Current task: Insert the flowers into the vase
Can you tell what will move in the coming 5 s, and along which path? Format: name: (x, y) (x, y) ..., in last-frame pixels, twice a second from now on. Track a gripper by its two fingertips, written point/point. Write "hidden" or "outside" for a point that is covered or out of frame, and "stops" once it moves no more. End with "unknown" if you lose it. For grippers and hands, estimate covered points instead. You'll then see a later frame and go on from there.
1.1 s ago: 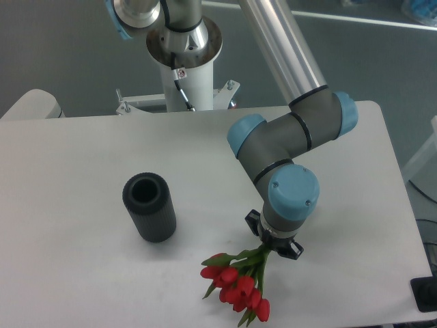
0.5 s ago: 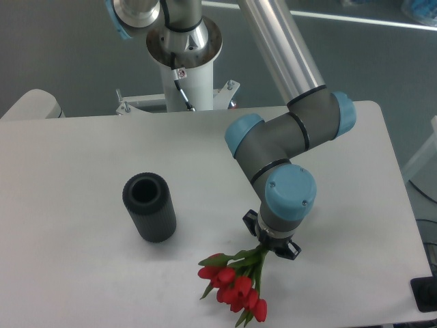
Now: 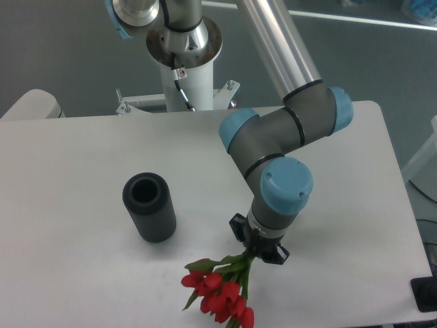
red tulip bouquet: (225, 284) (193, 299) (181, 268) (184, 224) (179, 188) (165, 166) (154, 162) (145, 161) (142, 164) (141, 168) (141, 173)
gripper: (251, 252)/(250, 252) (218, 276)/(218, 276) (176, 274)/(176, 274) (167, 234)/(167, 234) (154, 200)/(154, 199) (148, 187)/(148, 186) (144, 185)/(143, 184) (137, 186)/(136, 184) (139, 188)/(137, 185) (140, 194)/(138, 190) (148, 201)/(139, 187)

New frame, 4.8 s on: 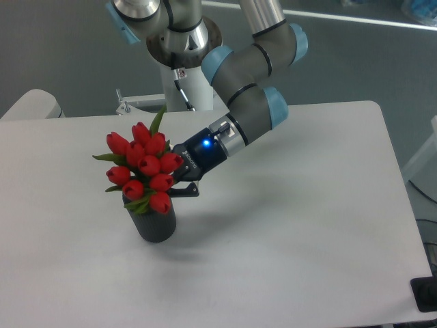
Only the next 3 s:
red tulip bouquet: (141, 170) (140, 176) (139, 182) stops
gripper: (143, 197)/(139, 192) (157, 207)/(138, 178) (171, 207)/(147, 173) (196, 206)/(169, 173) (229, 214)/(199, 182) (268, 226)/(239, 198) (294, 231)/(267, 203)

